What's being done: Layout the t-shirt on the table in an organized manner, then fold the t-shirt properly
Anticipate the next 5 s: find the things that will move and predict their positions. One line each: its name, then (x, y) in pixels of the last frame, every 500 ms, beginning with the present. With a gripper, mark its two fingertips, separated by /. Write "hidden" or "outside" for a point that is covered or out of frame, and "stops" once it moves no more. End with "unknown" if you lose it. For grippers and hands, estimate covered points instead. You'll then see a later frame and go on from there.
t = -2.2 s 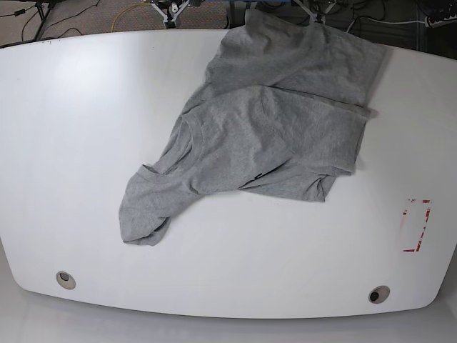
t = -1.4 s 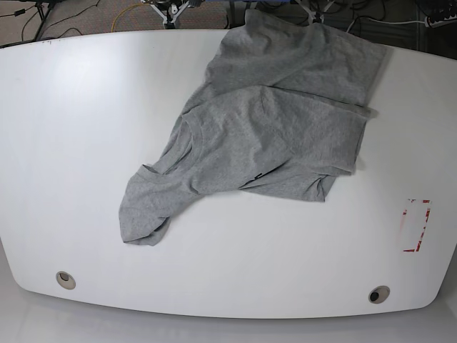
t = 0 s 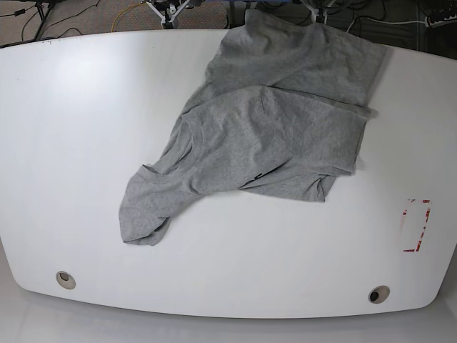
robot's left gripper: (314, 4)/(300, 4) outside outside outside outside (382, 18)/(364, 15) (394, 42)/(375, 39) (398, 61)/(372, 59) (399, 71)/(367, 71) (400, 79)/(369, 78) (400, 79)/(369, 78)
robot's right gripper: (190, 5)/(179, 6) outside outside outside outside outside (181, 27)/(164, 30) (173, 80)/(156, 84) (174, 132)/(141, 139) (166, 172)/(134, 175) (151, 177)/(125, 171)

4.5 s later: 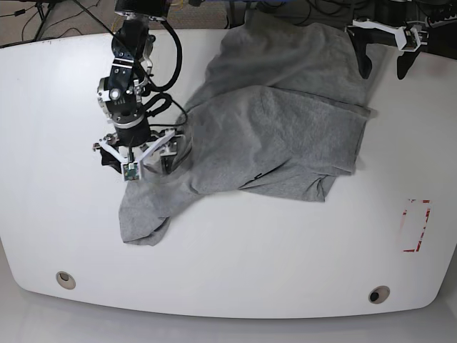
grey t-shirt: (264, 123) (264, 123) (264, 123) (264, 123) (264, 123) (265, 122) (266, 121) (265, 121) (265, 122) (271, 124) (279, 131)
robot's left gripper: (400, 79)/(369, 78) (400, 79)/(369, 78) (400, 78)/(369, 78) (401, 79)/(369, 78) (426, 68)/(400, 74) (408, 75)/(382, 78) (399, 68)/(373, 71) (383, 63)/(362, 64) (371, 67)/(370, 68) (390, 97)/(389, 97) (437, 115)/(436, 115)
robot's right gripper: (166, 172)/(134, 175) (151, 177)/(125, 171) (148, 183)/(125, 174) (151, 190)/(132, 181) (144, 182)/(143, 181) (148, 182)/(147, 181) (150, 180)/(148, 180) (150, 178)/(149, 178) (144, 182)/(143, 182) (130, 199)/(128, 198) (107, 221)/(105, 221)

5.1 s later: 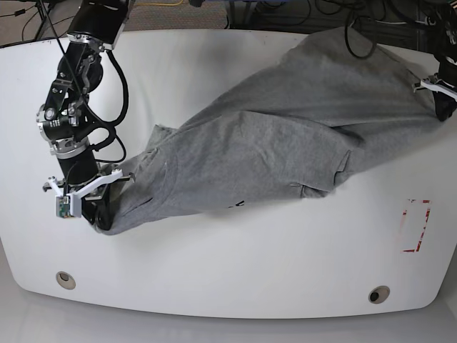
grey t-shirt: (282, 135) (270, 175) (275, 263) (268, 222) (261, 182) (257, 154) (258, 147) (258, 138) (259, 129) stops
robot's left gripper: (445, 124)/(445, 124) outside outside outside outside (454, 132)/(453, 133) (453, 114)/(452, 114) outside (450, 76)/(449, 76) (452, 71)/(427, 66) (454, 99)/(428, 94)
robot's right gripper: (103, 229)/(101, 229) (88, 276)/(86, 276) (44, 321)/(42, 320) (40, 294)/(38, 293) (62, 194)/(61, 194) (82, 144)/(80, 144) (91, 121)/(89, 121) (92, 116)/(91, 116) (93, 112)/(92, 112) (93, 112)/(92, 112) (99, 115)/(98, 115)

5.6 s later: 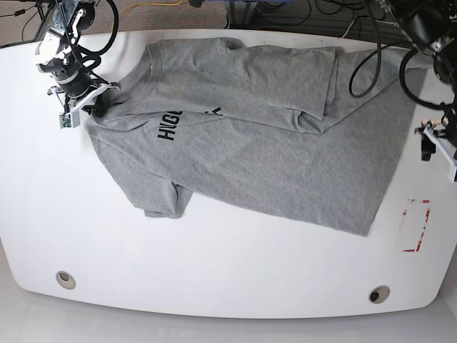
grey t-shirt: (260, 126) (260, 126) (260, 126) (259, 126) (263, 129) (267, 132) (275, 133) (282, 143) (300, 177) (286, 272) (266, 283)
robot's left gripper: (452, 169)/(426, 165) (420, 210)/(396, 207) (392, 214)/(370, 214) (380, 215)/(358, 216) (357, 215)/(354, 215) (362, 210)/(361, 210) (398, 207)/(397, 207) (409, 222)/(408, 222) (429, 259)/(428, 259) outside outside
robot's right gripper: (99, 115)/(98, 115) (98, 119)/(97, 119) (98, 123)/(96, 123) (99, 127)/(98, 127) (99, 129)/(98, 129) (98, 131)/(97, 131) (94, 144)/(92, 144) (87, 169)/(85, 169) (91, 216)/(89, 216) (58, 291)/(56, 291) outside

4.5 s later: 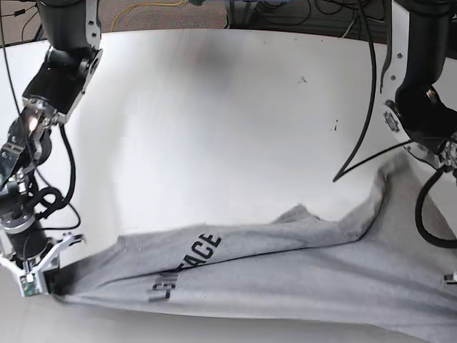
grey t-shirt: (286, 272) (266, 283) (258, 261) (250, 239) (245, 183) (256, 151) (263, 163) (268, 183) (274, 203) (264, 263) (257, 300)
robot's left gripper: outside outside outside outside/(456, 298) (419, 180)/(418, 180) (427, 116)/(426, 116) (434, 108)/(433, 108) (427, 147)/(426, 147) (440, 245)/(438, 245) outside outside
robot's right gripper: (58, 291)/(56, 291) outside outside (37, 294)/(35, 295) (69, 185)/(67, 185) (91, 134)/(89, 134) (98, 125)/(97, 125) (100, 150)/(99, 151) (90, 225)/(88, 226) (49, 318)/(47, 319) outside

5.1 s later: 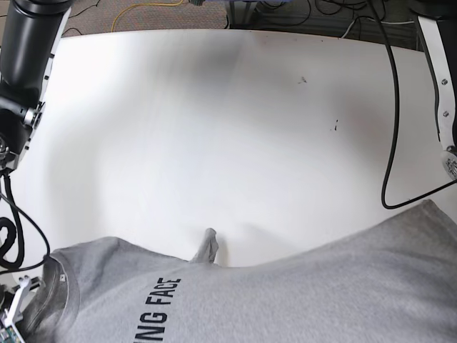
grey t-shirt: (257, 300) (261, 239) (239, 177) (243, 155) (245, 143) (247, 133) (248, 125) (248, 119) stops
robot's left gripper: outside outside (443, 174)/(442, 174) (429, 122)/(428, 122) (425, 92)/(424, 92) (428, 78)/(427, 78) (421, 75)/(415, 73) (433, 73)/(405, 63) (454, 88)/(426, 78) outside/(429, 131) (432, 161)/(403, 159)
robot's right gripper: outside (32, 240)/(30, 241) (58, 150)/(57, 150) (71, 122)/(70, 122) (79, 98)/(77, 98) (82, 80)/(81, 81) (92, 69)/(82, 73) (107, 56)/(74, 69) (89, 59)/(56, 69) (81, 107)/(48, 114) (111, 152)/(86, 158)

